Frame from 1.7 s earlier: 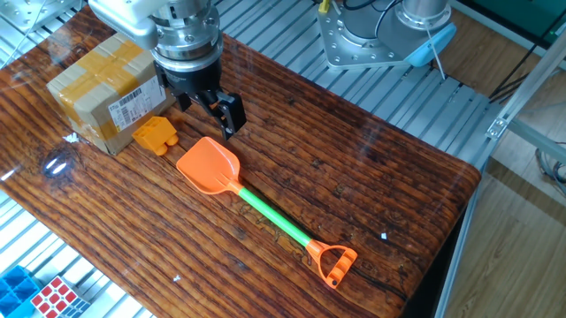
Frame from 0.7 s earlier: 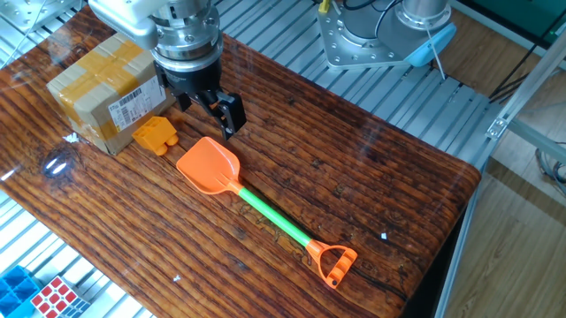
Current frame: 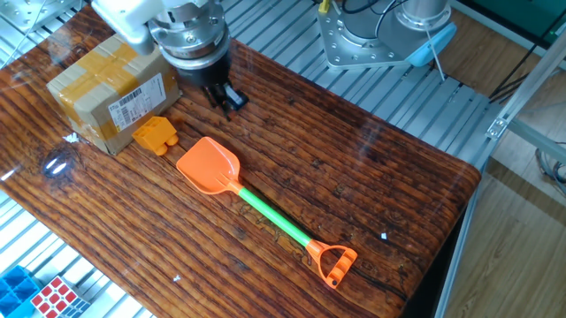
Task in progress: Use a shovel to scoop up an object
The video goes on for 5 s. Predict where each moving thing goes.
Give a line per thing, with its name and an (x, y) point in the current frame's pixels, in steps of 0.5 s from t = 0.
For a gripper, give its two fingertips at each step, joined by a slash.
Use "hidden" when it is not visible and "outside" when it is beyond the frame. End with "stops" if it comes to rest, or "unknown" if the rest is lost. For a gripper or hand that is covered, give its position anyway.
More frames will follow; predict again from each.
gripper: (224, 109)/(224, 109) (229, 103)/(229, 103) (217, 109)/(216, 108) (215, 129)/(214, 129) (215, 139)/(214, 139) (212, 148)/(212, 148) (212, 151)/(211, 151) (213, 149)/(210, 150) (215, 147)/(202, 154) (214, 149)/(200, 158) (222, 150)/(205, 163)

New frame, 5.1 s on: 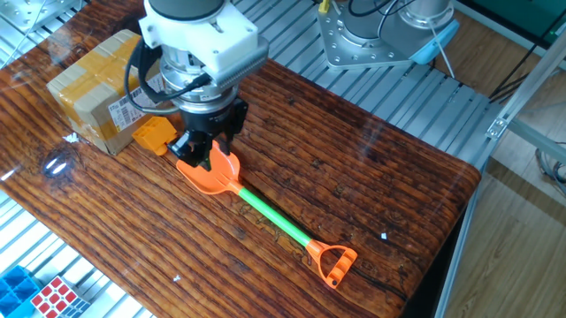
gripper: (228, 149)/(206, 166) (239, 157)/(218, 173) (252, 171)/(233, 185) (260, 177)/(240, 191) (263, 181)/(243, 194) (262, 179)/(242, 191) (258, 173)/(238, 185) (257, 168)/(234, 182) (262, 164)/(236, 182) (267, 169)/(241, 189) (270, 179)/(245, 198)

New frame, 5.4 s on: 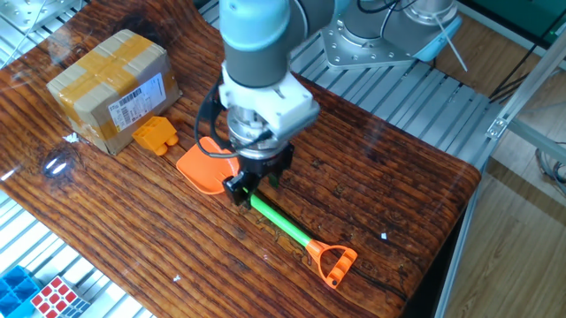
gripper: (274, 185)/(249, 204) (276, 190)/(250, 207) (278, 189)/(252, 205) (279, 191)/(254, 207) (278, 193)/(254, 209) (275, 194)/(252, 210) (275, 196)/(252, 211) (274, 199)/(255, 211) (271, 202)/(257, 210) (266, 205)/(260, 208) (262, 207)/(262, 207)

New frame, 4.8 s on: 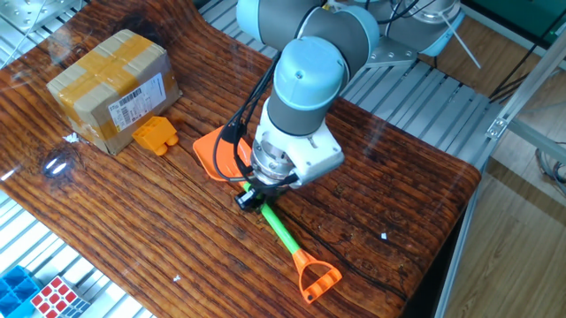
orange toy shovel with green shaft: (265, 210) (260, 213) (255, 216) (250, 219) (247, 217) (245, 216) (248, 204) (250, 197) (249, 191) (247, 186) (246, 181)
gripper: (263, 206)/(261, 207) (264, 209)/(263, 209) (258, 209)/(257, 209) (248, 214)/(247, 214) (240, 214)/(240, 215) (240, 209)/(239, 209) (241, 199)/(241, 199) (244, 193)/(243, 193) (242, 187)/(242, 187) (240, 183)/(240, 184) (240, 179)/(239, 179)

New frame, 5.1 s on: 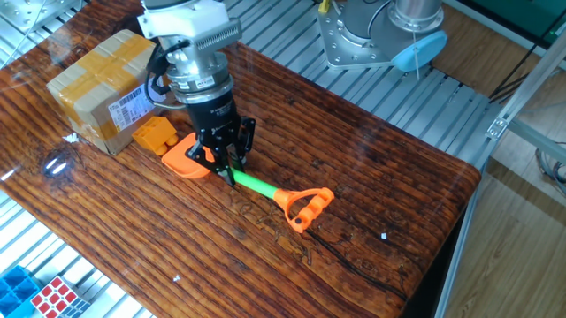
orange toy shovel with green shaft: (246, 180) (246, 180) (247, 180) (246, 180) (243, 180) (236, 181) (235, 183) (235, 184) (231, 183) (226, 181) (221, 179)
gripper: (239, 178)/(239, 178) (240, 177)/(239, 177) (240, 179)/(240, 179) (240, 179)/(240, 180) (236, 178)/(235, 178) (229, 178)/(229, 178) (229, 180)/(228, 180) (230, 181)/(229, 181) (223, 179)/(222, 180) (216, 176)/(216, 176) (211, 175)/(210, 175)

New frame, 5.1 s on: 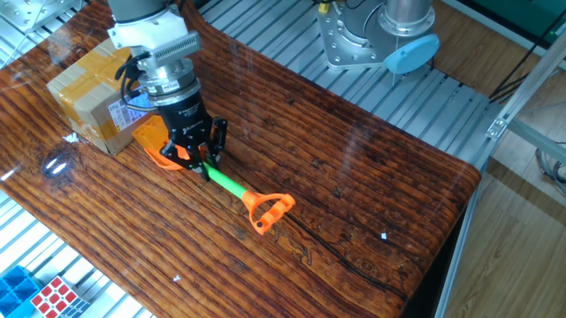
orange toy shovel with green shaft: (220, 178) (217, 177) (214, 177) (210, 180) (206, 180) (202, 177) (193, 173) (177, 169) (169, 164) (165, 160) (161, 158)
orange building block: (155, 133) (155, 131) (155, 130) (159, 129) (162, 127) hidden hidden (193, 105) (200, 105) (203, 105) (204, 107)
gripper: (210, 175)/(210, 175) (210, 174)/(209, 175) (207, 171)/(207, 172) (207, 178)/(207, 179) (205, 178)/(205, 178) (206, 174)/(205, 174) (194, 169)/(194, 169) (180, 167)/(180, 167) (176, 164)/(175, 164) (167, 161)/(167, 161) (166, 159)/(166, 159)

